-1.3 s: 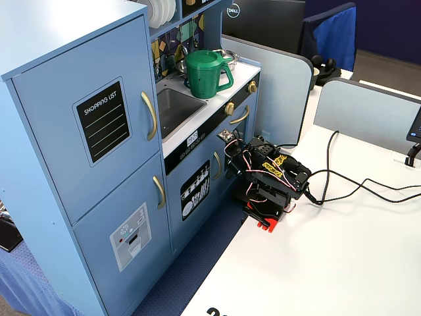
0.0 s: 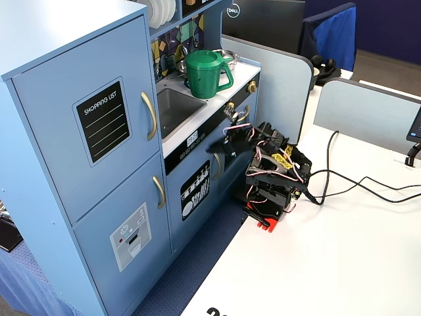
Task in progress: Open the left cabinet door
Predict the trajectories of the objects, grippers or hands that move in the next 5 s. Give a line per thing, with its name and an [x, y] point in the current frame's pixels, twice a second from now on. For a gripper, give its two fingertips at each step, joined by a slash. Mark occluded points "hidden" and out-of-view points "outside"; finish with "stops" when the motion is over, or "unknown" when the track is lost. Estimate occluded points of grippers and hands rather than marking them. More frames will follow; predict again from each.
blue cabinet door with shopping list: [98, 118] [98, 118] [98, 118] [98, 118] [101, 119] [108, 123] [113, 127] [113, 127] [115, 129] [122, 142] [124, 145]
black robot gripper: [206, 149]/[208, 152] [183, 119]/[181, 131] [162, 120]/[162, 137] [158, 121]/[158, 137] [156, 121]/[157, 138] [157, 133]/[159, 151] [175, 136]/[177, 155] [188, 123]/[189, 142] [178, 125]/[178, 142] [179, 160]/[184, 177] [182, 139]/[185, 154]

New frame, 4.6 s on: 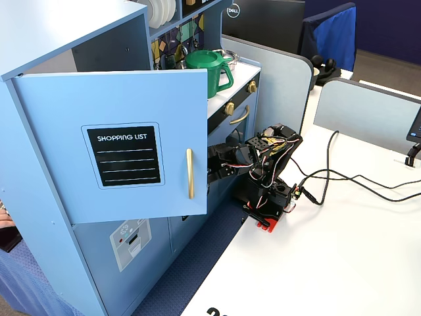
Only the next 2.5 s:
black robot gripper: [180, 168]/[186, 184] [182, 132]/[185, 146] [200, 146]/[202, 151] [221, 168]/[223, 171] [224, 176]/[226, 178] [222, 176]/[224, 178]

